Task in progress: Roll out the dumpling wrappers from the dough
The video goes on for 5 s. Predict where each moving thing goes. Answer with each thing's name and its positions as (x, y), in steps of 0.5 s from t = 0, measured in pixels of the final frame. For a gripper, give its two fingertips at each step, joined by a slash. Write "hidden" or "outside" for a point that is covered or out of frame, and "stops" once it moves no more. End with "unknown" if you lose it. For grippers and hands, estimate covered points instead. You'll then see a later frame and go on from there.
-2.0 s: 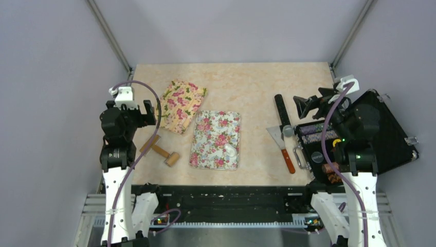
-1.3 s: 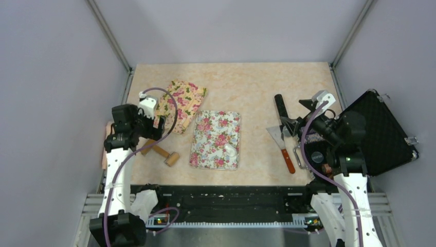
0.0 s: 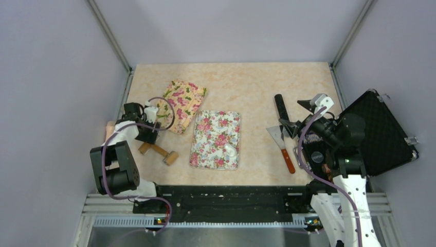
wooden double-ended roller: (158, 149) (156, 144) (153, 144) (153, 145) (152, 144) (150, 143) (148, 142) (148, 142) (149, 143) (154, 142) (157, 137)
left gripper: (154, 143)/(138, 138) (148, 136)/(137, 134) (148, 136)/(135, 133) (146, 136)/(132, 133) (144, 137)/(132, 135) (144, 136)/(133, 134) (142, 137)/(132, 135) (142, 137)/(132, 135) (143, 137)/(134, 136) (148, 134)/(139, 136) (153, 129)/(145, 131)
right gripper: (279, 119)/(297, 101) (278, 119)/(296, 101) (277, 119)/(294, 102) (276, 119)/(294, 102) (276, 119)/(293, 102) (276, 119)/(293, 102) (277, 118)/(294, 102) (277, 118)/(294, 104) (277, 118)/(293, 104) (269, 118)/(283, 103) (252, 122)/(262, 104)

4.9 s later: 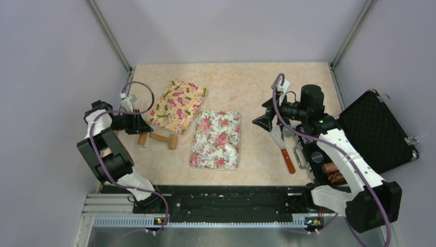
wooden double-ended roller: (157, 138) (160, 132) (177, 110) (202, 104) (210, 105) (215, 104) (222, 104) (232, 117) (234, 123) (236, 122) (239, 117)
left gripper: (152, 130)/(144, 132) (160, 125)/(152, 127) (175, 101)/(175, 107) (196, 93)/(196, 100) (202, 95)/(202, 102) (204, 97)/(201, 104) (202, 88)/(203, 100) (216, 97)/(218, 114) (221, 115)/(221, 126) (222, 120)/(222, 127) (224, 118)/(225, 126)
right gripper: (253, 122)/(262, 104) (247, 121)/(256, 104) (239, 117)/(247, 103) (233, 107)/(233, 99) (226, 111)/(231, 98) (226, 113)/(234, 100) (233, 113)/(241, 102) (242, 123)/(248, 111) (245, 129)/(250, 115) (243, 128)/(246, 111) (244, 120)/(251, 101)

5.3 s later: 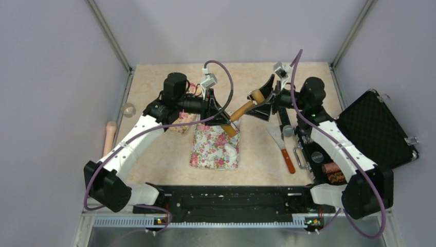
wooden double-ended roller: (241, 113) (241, 112) (242, 109) (244, 106) (244, 107) (243, 108) (245, 109) (250, 108) (255, 110) (259, 116) (262, 122)
left gripper: (225, 115)/(226, 124) (226, 115)/(227, 124) (228, 114)/(229, 122) (230, 113)/(231, 121) (231, 114)/(232, 121) (230, 115)/(231, 122) (226, 117)/(226, 126) (216, 122)/(213, 135) (208, 125)/(203, 140) stops
right gripper: (246, 113)/(258, 93) (242, 118)/(254, 97) (240, 114)/(242, 102) (237, 111)/(236, 104) (236, 109)/(235, 103) (236, 111)/(235, 105) (238, 112)/(238, 105) (244, 111)/(246, 104) (250, 114)/(253, 106) (254, 120)/(257, 112) (257, 126)/(260, 118)

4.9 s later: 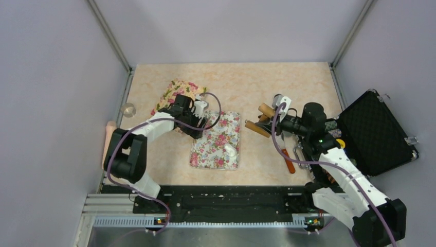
wooden double-ended roller: (262, 121) (259, 134) (254, 150) (245, 155) (236, 158) (234, 163) (232, 154) (225, 135) (219, 130) (220, 138) (227, 149)
white floral tray: (215, 140) (220, 143) (226, 147) (228, 149) (230, 149) (230, 149) (231, 150) (231, 152) (231, 154) stops
white dough lump: (230, 149) (232, 155) (234, 163) (234, 165) (233, 166) (229, 163) (215, 143) (217, 142) (217, 144) (218, 146) (216, 148)
left gripper: (206, 123)/(198, 138) (208, 128)/(203, 138) (210, 131)/(207, 135) (214, 131)/(211, 134) (218, 130)/(215, 132) (218, 129)/(215, 132) (220, 130)/(217, 133) (220, 131)/(217, 134) (220, 132)/(218, 135) stops
right gripper: (257, 125)/(260, 117) (255, 137)/(257, 130) (253, 153)/(253, 146) (246, 158)/(245, 151) (239, 161)/(237, 154) (236, 166)/(234, 159) (234, 157)/(232, 150) (225, 139)/(225, 132) (218, 133)/(218, 127) (221, 141)/(220, 134) (229, 152)/(227, 146)

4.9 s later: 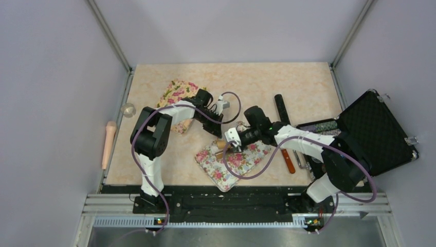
wooden double-ended roller: (225, 149) (231, 149) (218, 135) (217, 139) (216, 141) (218, 135) (216, 147) (217, 156) (217, 157) (214, 153) (212, 153)
white dough lump: (217, 148) (215, 150) (215, 151) (216, 155) (216, 160) (214, 168) stops
right gripper: (228, 151)/(225, 145) (232, 152)/(230, 145) (218, 139)/(218, 131) (217, 143)/(217, 135) (217, 144)/(217, 138) (218, 138)/(218, 132) (217, 150)/(216, 143) (218, 159)/(217, 152) (219, 160)/(217, 153) (216, 156)/(214, 149) (212, 156)/(212, 149)

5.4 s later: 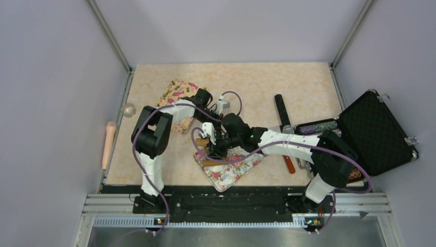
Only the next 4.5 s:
wooden double-ended roller: (209, 153) (213, 154) (215, 135) (217, 145) (220, 167) (219, 165) (220, 146) (210, 132) (211, 134) (211, 135)
white dough lump: (216, 167) (220, 167) (221, 185) (220, 181) (221, 181) hidden (216, 149) (218, 150) (218, 155) (217, 153)
right gripper: (209, 156)/(209, 149) (213, 158)/(213, 151) (213, 139)/(215, 132) (215, 148)/(217, 141) (219, 170)/(219, 162) (219, 168)/(219, 161) (218, 149)/(219, 142) (206, 134)/(210, 127) stops

